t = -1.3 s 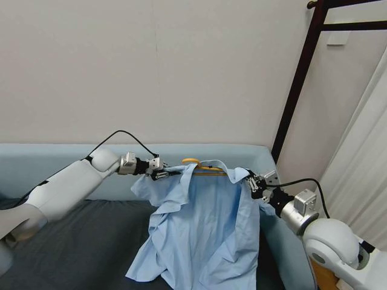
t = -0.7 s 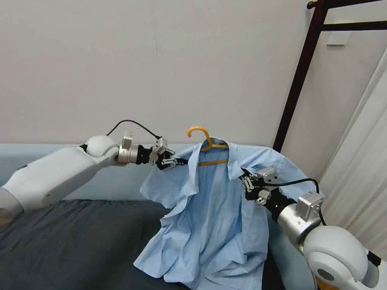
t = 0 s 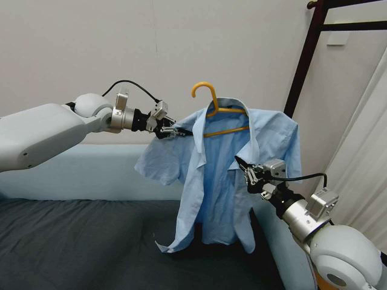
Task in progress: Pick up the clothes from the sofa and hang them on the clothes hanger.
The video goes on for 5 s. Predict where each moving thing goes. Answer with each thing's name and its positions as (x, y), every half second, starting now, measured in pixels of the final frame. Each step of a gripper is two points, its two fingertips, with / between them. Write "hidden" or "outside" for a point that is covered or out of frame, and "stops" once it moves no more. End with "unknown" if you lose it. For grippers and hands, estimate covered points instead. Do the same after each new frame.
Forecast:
light blue shirt: (219, 168) (217, 172) (216, 176) (215, 180) (220, 195) (226, 203) (231, 207) (234, 206) (242, 202) (248, 196) (253, 183)
orange plastic hanger: (221, 118) (217, 120) (214, 121) (211, 123) (222, 146) (228, 158) (231, 162) (233, 161) (235, 152) (241, 142) (253, 126)
robot's left gripper: (191, 132)/(191, 133) (195, 131)/(196, 132) (198, 134)/(198, 134) (184, 138)/(184, 138) (191, 155)/(191, 155) (206, 166)/(206, 166) (206, 169)/(206, 170) (206, 169)/(206, 170) (214, 150)/(213, 154) (213, 136)/(212, 152) (209, 106)/(209, 129)
robot's right gripper: (238, 159)/(238, 159) (234, 160)/(233, 160) (238, 172)/(231, 176) (243, 180)/(224, 197) (264, 143)/(242, 159) (277, 160)/(261, 178) (267, 170)/(258, 181) (260, 177)/(259, 179) (264, 162)/(263, 163) (264, 158)/(263, 159) (265, 146)/(263, 146)

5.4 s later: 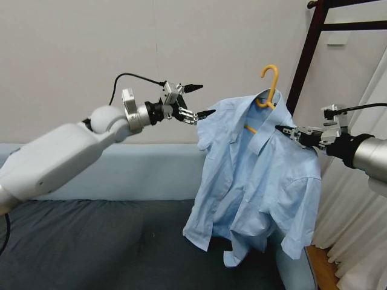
light blue shirt: (257, 173) (264, 177) (272, 181) (279, 184) (278, 186) (276, 188) (275, 189) (277, 189) (282, 188) (289, 187) (297, 185)
orange plastic hanger: (262, 113) (265, 113) (267, 112) (270, 112) (269, 115) (267, 117) (267, 117) (270, 117) (274, 115) (286, 113) (308, 111)
robot's left gripper: (202, 90)/(214, 112) (203, 130)/(221, 149) (238, 159)/(255, 178) (254, 158)/(267, 170) (263, 148)/(276, 158) (261, 148)/(266, 152) (261, 148)/(261, 148) (259, 123)/(259, 123) (240, 131)/(242, 133) (207, 132)/(222, 138) (157, 170)/(182, 174)
robot's right gripper: (282, 127)/(280, 127) (293, 125)/(291, 125) (293, 127)/(291, 127) (292, 125)/(289, 125) (291, 128)/(288, 128) (290, 130)/(288, 130) (289, 131)/(286, 131) (293, 129)/(291, 129) (298, 125)/(296, 126) (303, 125)/(301, 126) (331, 119)/(329, 119)

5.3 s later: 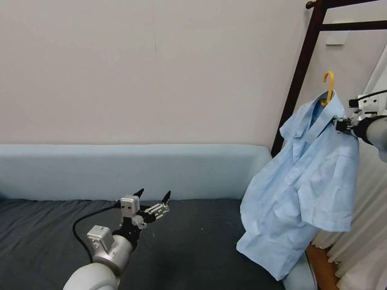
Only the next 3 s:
light blue shirt: (302, 182) (302, 161) (302, 139) (299, 133) (301, 138) (296, 138) (293, 135)
orange plastic hanger: (322, 110) (324, 84) (326, 59) (328, 53) (332, 57) (326, 59) (322, 57)
robot's left gripper: (145, 189)/(169, 191) (136, 201)/(162, 201) (139, 202)/(165, 202) (137, 202)/(163, 202) (135, 203)/(162, 205) (133, 204)/(160, 206) (135, 213)/(163, 215)
robot's right gripper: (337, 121)/(334, 121) (338, 99)/(335, 99) (340, 61)/(338, 62) (337, 58)/(334, 58) (338, 62)/(336, 62) (339, 61)/(324, 63) (336, 94)/(305, 96)

